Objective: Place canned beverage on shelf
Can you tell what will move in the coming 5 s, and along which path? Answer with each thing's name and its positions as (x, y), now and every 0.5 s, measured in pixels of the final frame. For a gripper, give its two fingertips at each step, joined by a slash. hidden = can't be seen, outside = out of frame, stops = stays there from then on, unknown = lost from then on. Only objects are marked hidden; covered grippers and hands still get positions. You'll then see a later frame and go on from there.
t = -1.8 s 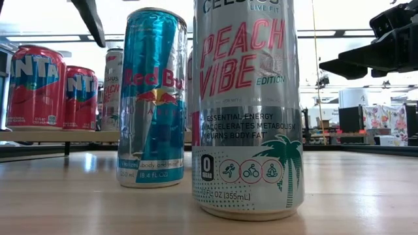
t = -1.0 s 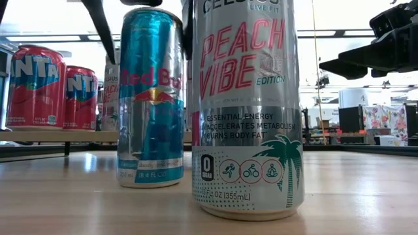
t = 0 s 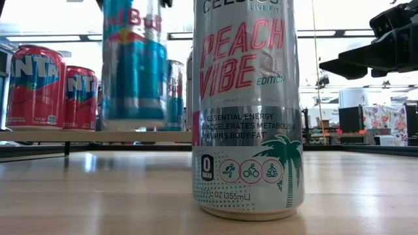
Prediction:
blue and silver Red Bull can: (135, 50) (139, 58) (143, 67) (148, 75) (152, 79) (155, 83) stops
robot's left gripper: (115, 17)/(166, 9) (143, 17)/(183, 6) (121, 32)/(156, 25) (134, 58)/(164, 50) (141, 65)/(168, 57) (145, 69)/(172, 61) (140, 70)/(177, 60) (118, 29)/(174, 10) outside outside outside

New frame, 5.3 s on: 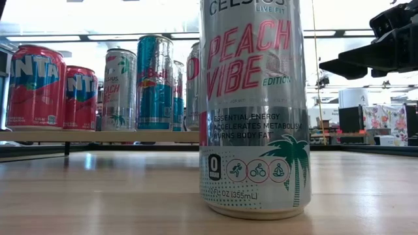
Celsius Peach Vibe can: (253, 80) (253, 80) (246, 78) (238, 76) (216, 72) (152, 62) (114, 60) (81, 51) (73, 45) (85, 54) (89, 60)
robot's left gripper: outside (202, 17)/outside (202, 40)/outside (201, 29)/outside (194, 27)/outside (146, 23)/outside (117, 3)/outside (75, 20)/(119, 8) (69, 28)/(101, 15) (88, 44)/(116, 34) (90, 49)/(118, 41)

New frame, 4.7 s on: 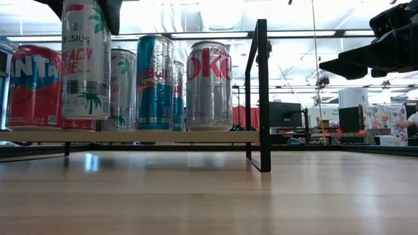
Celsius Peach Vibe can: (86, 55) (90, 63) (91, 72) (93, 74) stops
robot's left gripper: (88, 45)/(116, 37) (91, 51)/(119, 44) (91, 59)/(120, 53) (92, 61)/(121, 56) (88, 62)/(121, 56) (89, 62)/(124, 56) (81, 55)/(127, 44) (138, 12)/outside outside outside (118, 31)/outside

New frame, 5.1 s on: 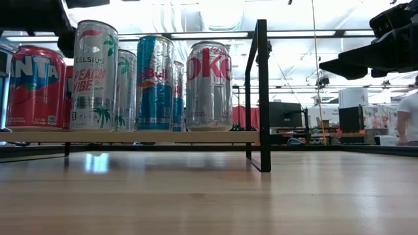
robot's left gripper: (115, 31)/(111, 1) (106, 43)/(101, 16) (107, 52)/(104, 28) (106, 51)/(104, 27) stops

